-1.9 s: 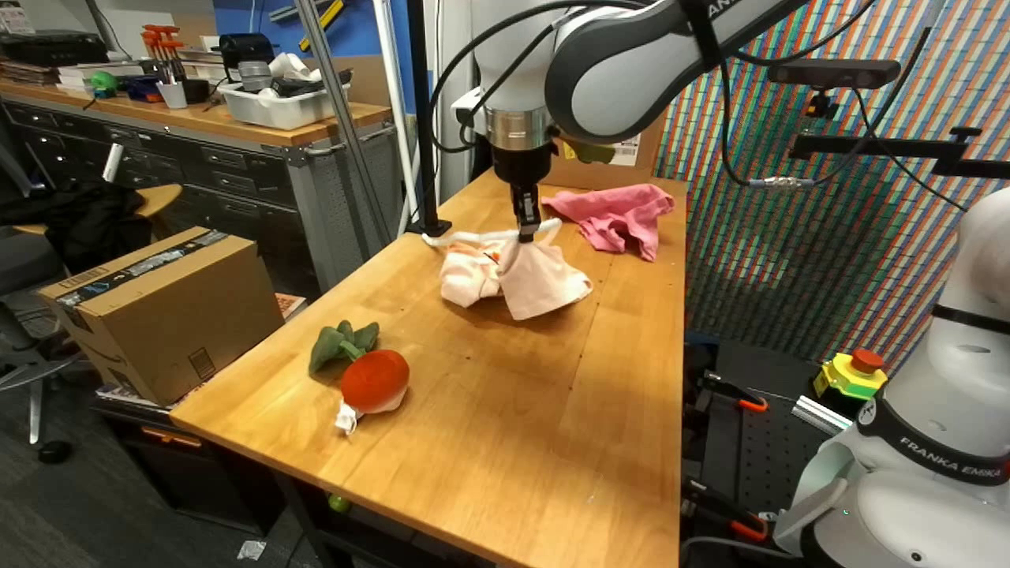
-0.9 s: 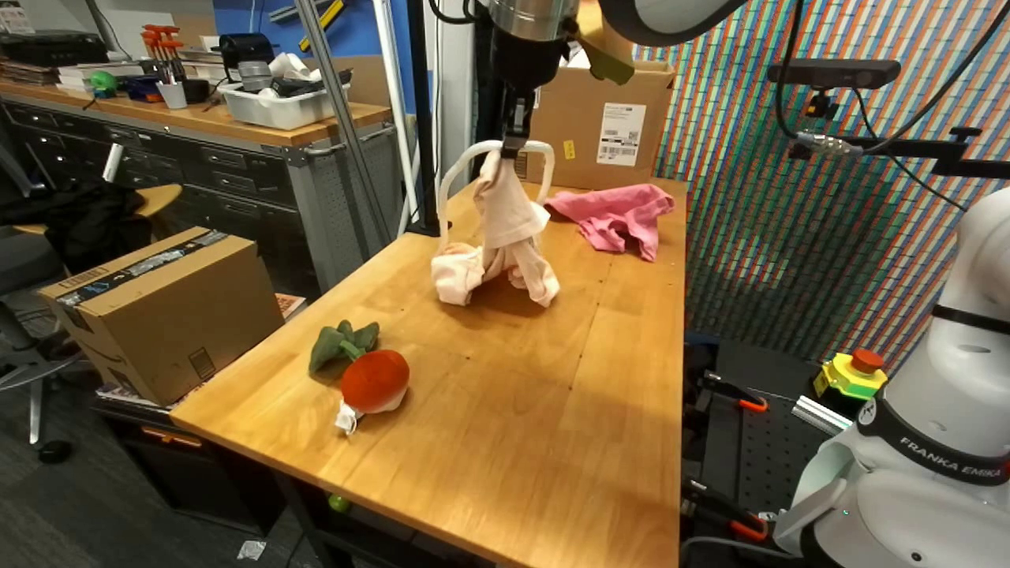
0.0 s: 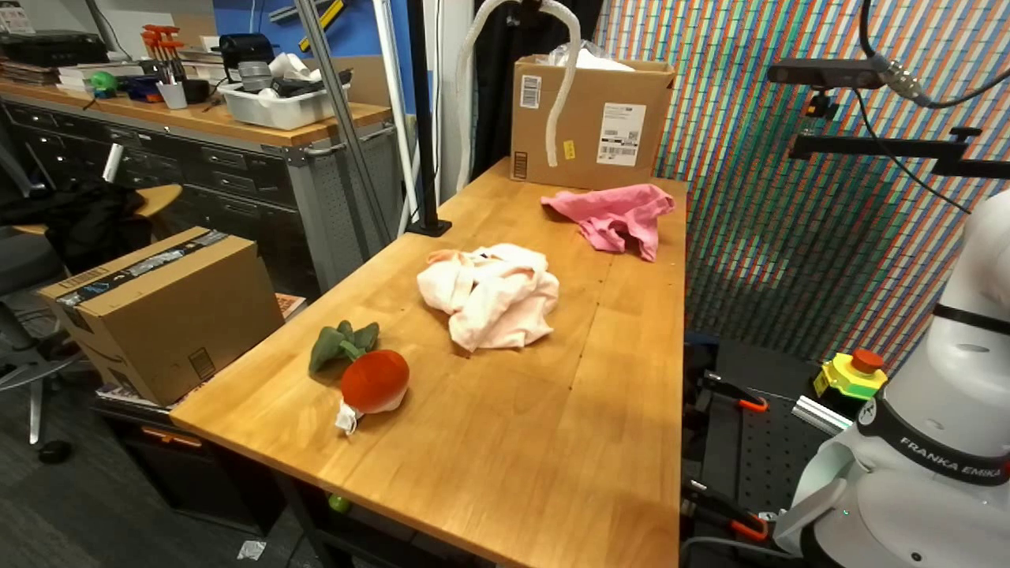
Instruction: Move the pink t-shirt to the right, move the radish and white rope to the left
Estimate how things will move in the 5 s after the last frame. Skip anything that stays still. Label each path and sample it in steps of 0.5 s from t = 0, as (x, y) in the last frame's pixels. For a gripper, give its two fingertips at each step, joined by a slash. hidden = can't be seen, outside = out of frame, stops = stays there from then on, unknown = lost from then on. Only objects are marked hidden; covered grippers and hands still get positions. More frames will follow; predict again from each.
white rope: (511, 66) (535, 77) (574, 116) (606, 159) (609, 183) (628, 164) (675, 170) (689, 229) (670, 308) (582, 350) (548, 378)
gripper: (531, 5)/(528, 10) (551, 11)/(548, 16) (594, 47)/(593, 51) (624, 104)/(625, 107) (632, 133)/(635, 137) (660, 95)/(663, 99) (722, 86)/(731, 89) (749, 125)/(763, 127) (741, 223)/(757, 225) (622, 268)/(634, 271) (587, 283)/(597, 286)

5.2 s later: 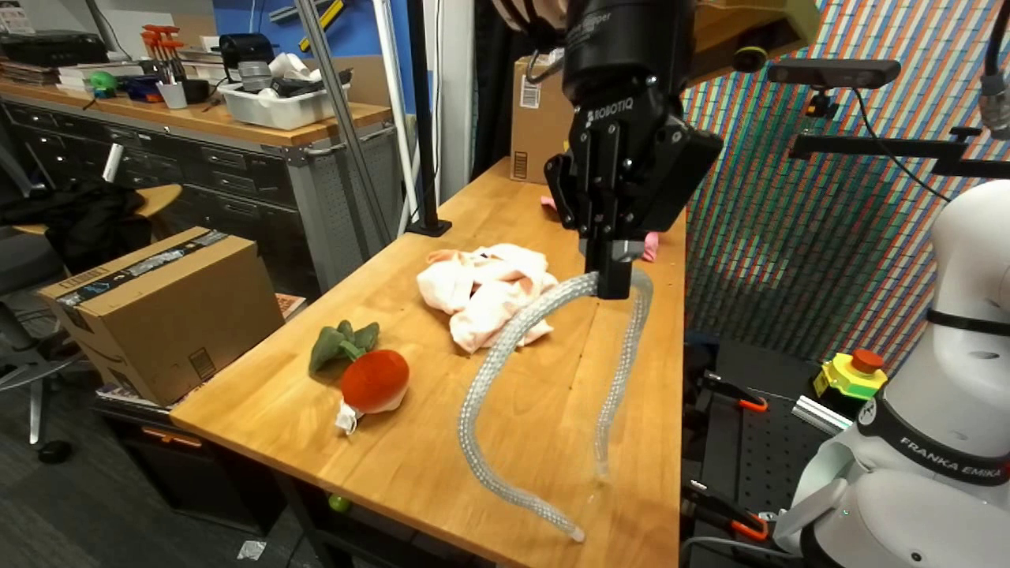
white rope: (552, 385) (563, 394) (577, 402) (602, 408) (611, 406) (608, 400) (611, 393) (619, 383) (621, 370) stops
gripper: (602, 295)/(612, 297) (623, 313)/(633, 314) (629, 318)/(637, 318) (643, 317)/(649, 317) (630, 314)/(633, 314) (617, 305)/(618, 305) (620, 297)/(619, 297) (634, 298)/(632, 297) (640, 290)/(637, 290) (645, 289)/(641, 288) (664, 275)/(644, 277)

